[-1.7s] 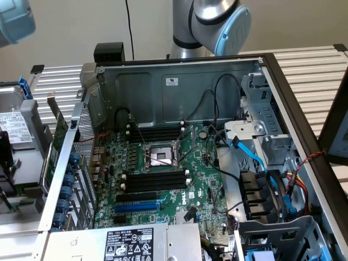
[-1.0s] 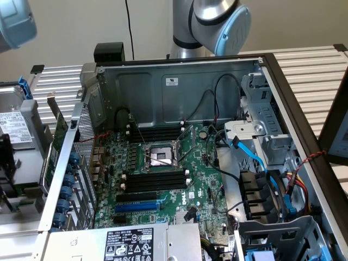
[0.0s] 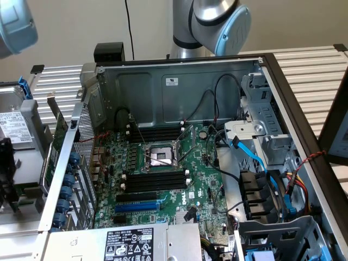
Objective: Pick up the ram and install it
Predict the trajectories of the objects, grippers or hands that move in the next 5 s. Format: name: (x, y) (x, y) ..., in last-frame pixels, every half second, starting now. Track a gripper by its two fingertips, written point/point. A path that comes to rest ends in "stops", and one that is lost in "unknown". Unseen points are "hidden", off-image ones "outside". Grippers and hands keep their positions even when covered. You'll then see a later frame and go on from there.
green RAM stick: (3, 204) (3, 204) (2, 199) (2, 191) (1, 182) (1, 172) (0, 162) (0, 151) (0, 140) (0, 128) (0, 115)
black robot gripper: (16, 210)/(17, 203) (14, 206)/(15, 201) (10, 199)/(11, 196) (5, 191)/(6, 188) (4, 182)/(6, 178) (4, 172)/(5, 169) (3, 162)/(5, 159) (4, 151)/(5, 148) (5, 140)/(6, 137) (6, 128)/(7, 125) (8, 115)/(9, 112)

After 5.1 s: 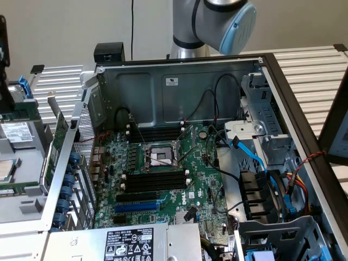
green RAM stick: (0, 113) (7, 106) (18, 102) (30, 101) (43, 100) (59, 99) (73, 98) (88, 96) (100, 92) (113, 89) (125, 85)
black robot gripper: (9, 113)/(10, 109) (17, 106)/(18, 103) (28, 103)/(29, 100) (41, 102)/(42, 98) (55, 100)/(56, 97) (71, 99)/(71, 96) (86, 98)/(86, 94) (101, 96)/(101, 93) (113, 92)/(113, 89) (125, 88)/(125, 85) (137, 84)/(137, 81)

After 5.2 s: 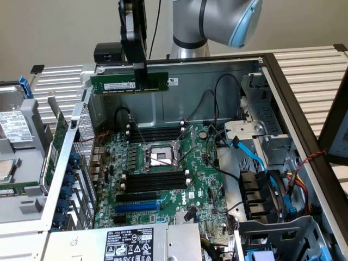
green RAM stick: (130, 83) (140, 79) (144, 78) (147, 78) (150, 79) (150, 79) (150, 79) (151, 79) (151, 79) (151, 79) (150, 82)
black robot gripper: (141, 83)/(141, 79) (151, 79)/(151, 76) (156, 78)/(156, 74) (159, 78)/(159, 74) (160, 78)/(160, 75) (160, 78)/(160, 75) (161, 78)/(161, 75) (162, 78)/(162, 74) (162, 78)/(162, 74) (162, 78)/(162, 75) (161, 82)/(161, 78)

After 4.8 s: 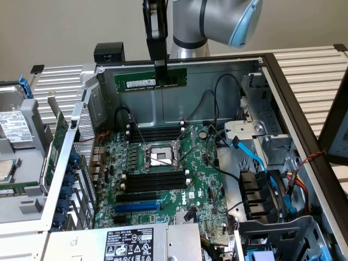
green RAM stick: (151, 80) (150, 86) (151, 89) (152, 93) (152, 96) (152, 100) (153, 105) (153, 110) (153, 115) (154, 120) (154, 125)
black robot gripper: (162, 79)/(162, 76) (161, 85)/(161, 82) (162, 89)/(162, 85) (163, 92)/(163, 89) (163, 96)/(163, 93) (163, 100)/(163, 97) (163, 104)/(163, 101) (163, 109)/(163, 106) (164, 114)/(164, 111) (164, 119)/(164, 116) (164, 125)/(164, 121)

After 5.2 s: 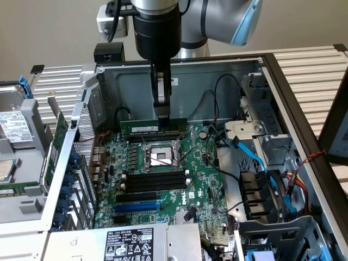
green RAM stick: (154, 127) (154, 130) (154, 132) (154, 132) (154, 134) (154, 137) (154, 139) (154, 143) (155, 147) (155, 150) (156, 153)
black robot gripper: (164, 127)/(164, 123) (164, 130)/(164, 127) (164, 131)/(164, 128) (164, 132)/(164, 128) (164, 134)/(164, 131) (164, 136)/(164, 133) (164, 139)/(164, 136) (164, 143)/(164, 139) (164, 146)/(164, 143) (164, 149)/(164, 146) (165, 152)/(165, 149)

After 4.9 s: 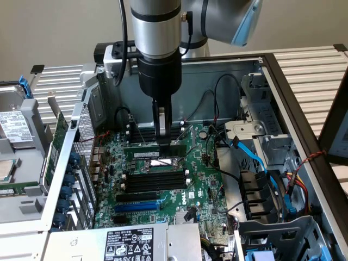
green RAM stick: (156, 152) (156, 154) (156, 155) (156, 157) (156, 160) (156, 162) (156, 165) (156, 167) (156, 168) stops
black robot gripper: (165, 152)/(165, 148) (165, 154)/(165, 150) (165, 155)/(165, 151) (165, 157)/(165, 154) (165, 159)/(165, 156) (165, 162)/(165, 159) (165, 164)/(165, 161) (165, 166)/(165, 163) (165, 167)/(165, 164) stops

